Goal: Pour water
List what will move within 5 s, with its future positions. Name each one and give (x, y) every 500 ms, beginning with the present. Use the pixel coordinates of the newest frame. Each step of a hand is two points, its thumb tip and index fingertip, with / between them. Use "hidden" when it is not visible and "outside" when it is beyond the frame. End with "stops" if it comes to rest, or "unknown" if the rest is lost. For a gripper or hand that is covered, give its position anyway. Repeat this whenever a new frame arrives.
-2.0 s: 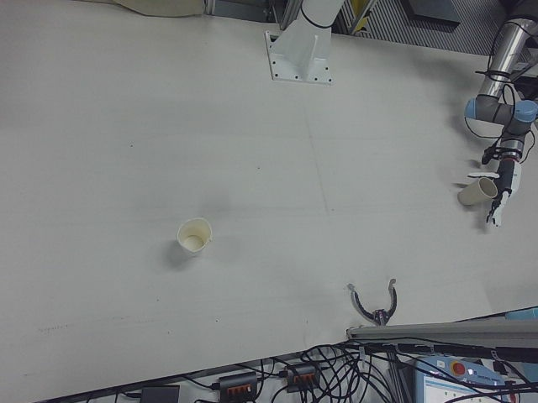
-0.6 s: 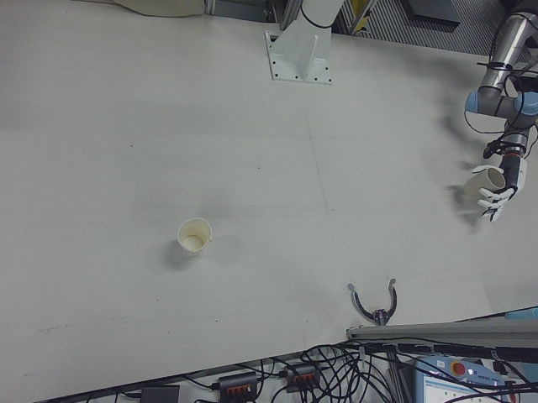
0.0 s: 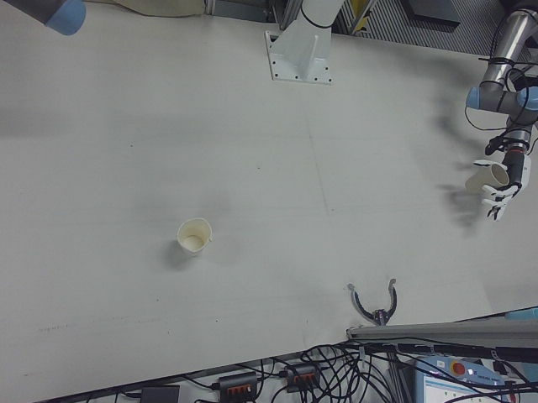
left robot hand: outside (145, 186)/(103, 275) (170, 190)/(129, 275) (181, 196)/(141, 275) (182, 202)/(141, 276) (185, 205)/(144, 275) (192, 204)/(153, 272) (196, 205)/(160, 274) (198, 207)/(168, 273) (202, 215)/(171, 279) (208, 214)/(180, 278)
right robot hand: (474, 163)/(483, 187) (480, 152)/(489, 184) (483, 149)/(491, 182) stops

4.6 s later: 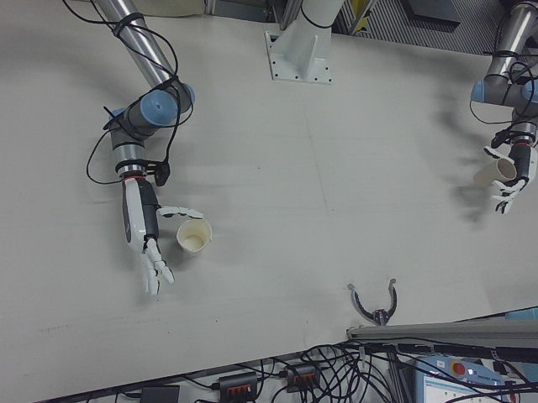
cream paper cup: (194, 237) (194, 236) (194, 235) (195, 235) (198, 232) (201, 227) (205, 223) (213, 217) (221, 211) (229, 205) (240, 197)
beige paper cup: (495, 173) (495, 173) (495, 173) (495, 173) (495, 173) (496, 173) (496, 173) (496, 173) (497, 172) (494, 172) (479, 172)
left robot hand: (203, 217)/(172, 281) (209, 213)/(183, 276) (214, 211)/(192, 269) (217, 210)/(201, 260) (220, 208)/(206, 252) (224, 207)/(208, 245) (228, 205)/(211, 239) (235, 203)/(219, 233) (242, 200)/(227, 228) (251, 196)/(235, 222) (264, 187)/(248, 212)
right robot hand: (484, 148)/(493, 181) (485, 148)/(494, 181) (485, 149)/(494, 182) (485, 149)/(494, 182) (485, 149)/(494, 182) (486, 149)/(494, 182) (486, 149)/(494, 181) (486, 148)/(495, 181) (487, 147)/(495, 181) (485, 146)/(493, 181) (470, 144)/(476, 180)

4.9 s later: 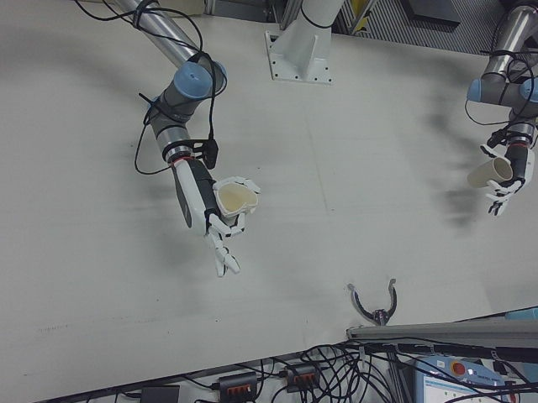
cream paper cup: (235, 201) (253, 188) (271, 175) (283, 166) hidden hidden hidden hidden hidden (256, 125) (239, 131)
beige paper cup: (490, 173) (451, 169) (411, 164) (380, 160) (369, 154) (358, 149) hidden hidden hidden (472, 195) (501, 195)
left robot hand: (259, 191)/(243, 216) (277, 178)/(262, 203) (294, 166)/(280, 190) (311, 154)/(301, 177) (327, 142)/(327, 161) (343, 131)/(352, 146) (353, 115)/(367, 130) (333, 109)/(349, 130) (301, 109)/(319, 139) (268, 109)/(289, 147) (244, 117)/(261, 163)
right robot hand: (481, 146)/(488, 181) (444, 139)/(446, 176) (408, 132)/(404, 171) (379, 126)/(371, 166) (370, 120)/(359, 163) (360, 115)/(347, 161) (349, 112)/(334, 156) (372, 124)/(361, 166) (412, 142)/(408, 183) (451, 161)/(455, 200) (489, 169)/(499, 206)

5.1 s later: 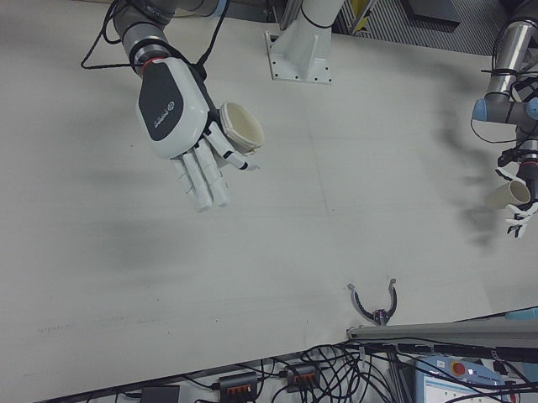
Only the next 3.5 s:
cream paper cup: (235, 132) (213, 146) (191, 160) (175, 178) (170, 207) (167, 228) hidden hidden
beige paper cup: (508, 196) (515, 193) (523, 191) (527, 189) (526, 189) stops
left robot hand: (240, 119)/(256, 166) (223, 132)/(231, 182) (206, 145)/(205, 197) (194, 156)/(186, 208) (196, 166)/(184, 209) (198, 173)/(183, 209) stops
right robot hand: (496, 170)/(507, 206) (503, 169)/(517, 203) (510, 168)/(526, 200) (514, 169)/(532, 198) (512, 171)/(529, 199) (508, 173)/(526, 199) (505, 174)/(522, 198) (503, 175)/(519, 198)

